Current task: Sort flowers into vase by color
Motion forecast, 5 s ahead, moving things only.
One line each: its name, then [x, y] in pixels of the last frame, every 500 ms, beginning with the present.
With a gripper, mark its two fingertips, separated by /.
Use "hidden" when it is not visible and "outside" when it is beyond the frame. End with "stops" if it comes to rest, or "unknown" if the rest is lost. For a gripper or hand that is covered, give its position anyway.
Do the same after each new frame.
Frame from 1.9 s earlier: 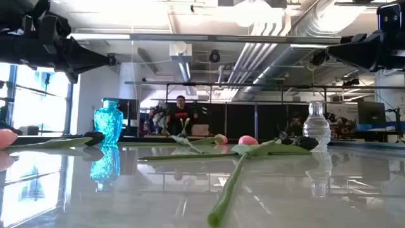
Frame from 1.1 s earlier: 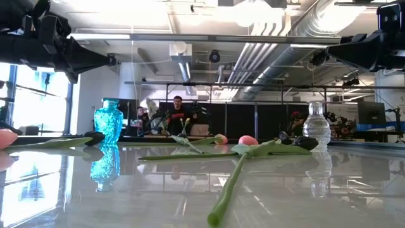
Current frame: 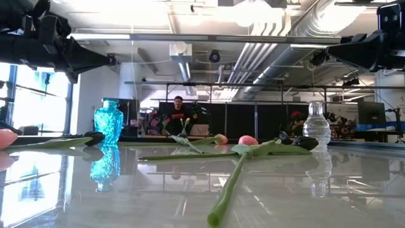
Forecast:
robot's left gripper: [111, 62]/[111, 62] [111, 60]/[111, 60] [111, 59]/[111, 59] [111, 56]/[111, 56] [116, 48]/[116, 48] [135, 42]/[136, 40] [161, 49]/[163, 42] [152, 75]/[154, 69] [127, 96]/[130, 91] [120, 101]/[123, 96] [119, 101]/[121, 96]
robot's right gripper: [328, 53]/[328, 53] [328, 53]/[328, 53] [327, 53]/[327, 53] [325, 23]/[325, 23] [317, 48]/[317, 48] [312, 38]/[312, 38] [295, 14]/[295, 14] [250, 36]/[250, 37] [214, 84]/[223, 92] [195, 100]/[206, 106] [194, 109]/[206, 114]

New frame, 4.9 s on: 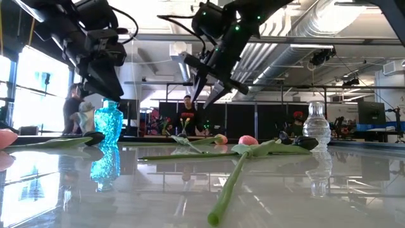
black tulip: [188, 144] [188, 144] [188, 144] [187, 144] [187, 144] [189, 119] [197, 78] [208, 13] hidden hidden hidden
robot's left gripper: [120, 100]/[122, 96] [118, 100]/[120, 96] [119, 101]/[121, 97] [119, 101]/[121, 97] [120, 101]/[122, 96] [131, 90]/[133, 85] [152, 67]/[153, 60] outside outside outside outside
robot's right gripper: [192, 104]/[203, 109] [195, 135]/[207, 138] [184, 141]/[195, 145] [187, 144]/[193, 146] [186, 154]/[189, 155] [187, 135]/[187, 135] [199, 84]/[199, 84] [207, 17]/[207, 17] outside outside outside

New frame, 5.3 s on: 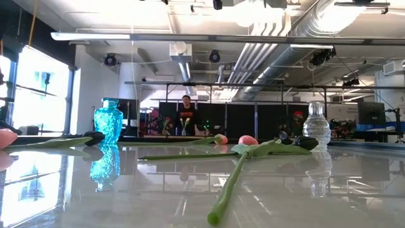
black tulip: hidden hidden [259, 1] [257, 2] [255, 4] [266, 5] [298, 12] [310, 20] [320, 27] [312, 36] [311, 37]
robot's left gripper: outside outside outside outside [266, 4]/[266, 4] [262, 14]/[263, 12] [258, 25]/[261, 20] [256, 26]/[259, 21] [256, 25]/[259, 20] [259, 22]/[262, 17] [257, 27]/[261, 22]
robot's right gripper: outside outside outside outside outside outside [294, 18]/[294, 18] [312, 24]/[312, 24] [316, 32]/[316, 32] [309, 42]/[309, 42] [309, 43]/[309, 43]

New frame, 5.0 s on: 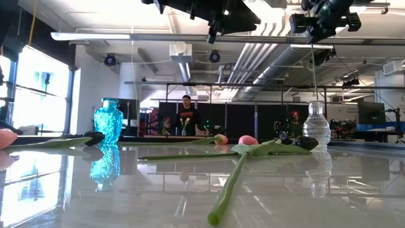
black tulip: [311, 37] [304, 74] [297, 111] [292, 141] [292, 141] [292, 141] [292, 141] [292, 141] [290, 139] [286, 136] [279, 107]
robot's left gripper: [257, 27]/[261, 22] [257, 27]/[261, 22] [256, 30]/[260, 25] [256, 31]/[260, 26] [255, 35]/[258, 30] [239, 61]/[242, 58] [224, 79]/[226, 77] [206, 106]/[207, 105] [204, 109]/[205, 108] [205, 108]/[207, 107] [213, 102]/[215, 101]
robot's right gripper: [309, 43]/[309, 43] [306, 44]/[313, 44] [307, 44]/[307, 44] [306, 44]/[306, 44] [284, 59]/[284, 59] [284, 90]/[284, 90] [302, 125]/[302, 125] [302, 133]/[303, 133] [299, 152]/[307, 150] [300, 151]/[300, 151] [280, 108]/[280, 108]

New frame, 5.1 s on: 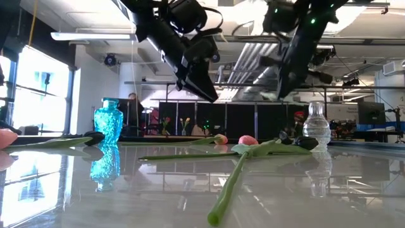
black tulip: [277, 98] [261, 66] [252, 48] [250, 39] [249, 29] [247, 19] [249, 19] [254, 20] [268, 17] [291, 14] [311, 18]
robot's left gripper: [214, 101]/[217, 99] [231, 81]/[232, 76] [248, 56]/[251, 48] [249, 45]/[252, 32] [252, 26]/[254, 13] [254, 17]/[255, 10] [258, 17]/[258, 17] [261, 22]/[261, 22] [256, 39]/[257, 35] [243, 38]/[244, 33] [238, 37]/[239, 33]
robot's right gripper: [279, 101]/[279, 101] [258, 69]/[258, 69] [258, 50]/[258, 50] [244, 37]/[244, 37] [236, 10]/[236, 10] [236, 7]/[236, 7] outside/[236, 7] [240, 2]/[240, 4] [257, 3]/[257, 3] [288, 15]/[288, 15] [316, 16]/[316, 16]

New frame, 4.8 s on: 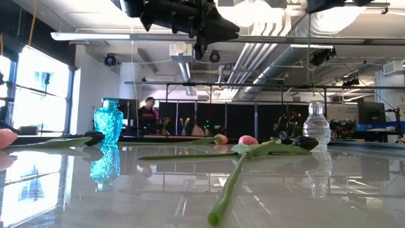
black tulip: [309, 12] [312, 26] [315, 40] [310, 55] [310, 68] [316, 72] [311, 75] [306, 77] stops
pink tulip: [189, 142] [189, 142] [189, 142] [189, 142] [189, 142] [189, 142] [189, 142] [189, 142] [192, 136] [204, 110] [215, 13]
robot's left gripper: [239, 36]/[240, 32] [235, 41]/[236, 38] [232, 49]/[233, 45] [224, 64]/[225, 61] [212, 78]/[215, 75] [195, 107]/[201, 103] [192, 137]/[200, 135] [187, 145]/[192, 145] [191, 145]/[191, 145] [203, 107]/[203, 107] [221, 11]/[221, 11]
robot's right gripper: [307, 12]/[307, 12] [324, 31]/[324, 31] [314, 45]/[314, 45] [308, 53]/[311, 53] [305, 56]/[316, 57] [312, 51]/[323, 55] [312, 46]/[323, 51] [303, 35]/[313, 41] [298, 26]/[306, 33] outside/[283, 6] outside

